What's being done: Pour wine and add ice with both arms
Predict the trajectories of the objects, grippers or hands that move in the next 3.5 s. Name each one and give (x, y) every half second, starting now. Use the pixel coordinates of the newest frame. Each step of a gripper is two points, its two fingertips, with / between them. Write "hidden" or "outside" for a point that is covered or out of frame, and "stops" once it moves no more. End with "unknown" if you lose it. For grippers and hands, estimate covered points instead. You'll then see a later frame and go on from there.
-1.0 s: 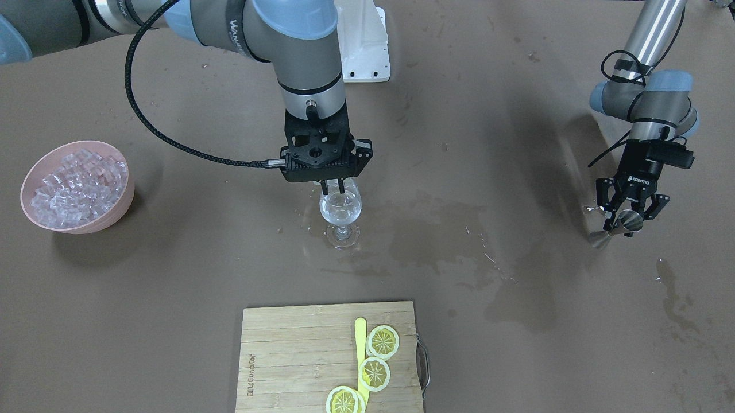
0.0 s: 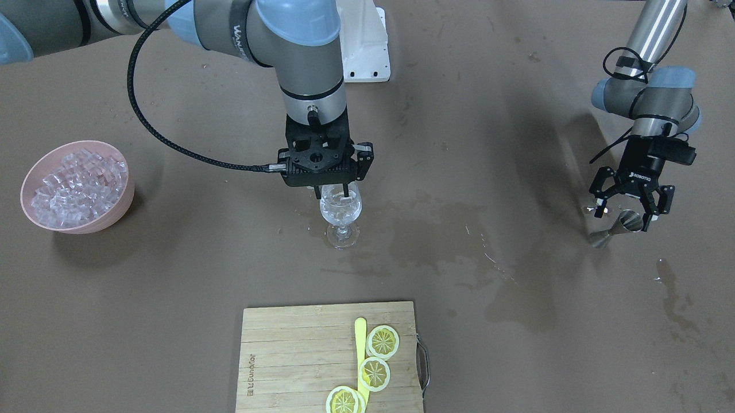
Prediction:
robot's left gripper: (640, 231)/(598, 218) (644, 214)/(603, 200) (648, 193)/(607, 178) (695, 200)/(651, 188) outside/(728, 208) outside outside outside
robot's right gripper: (342, 197)/(322, 198) (357, 191)/(319, 194) (301, 170)/(256, 174) (169, 138)/(112, 140) (23, 139)/outside outside outside outside

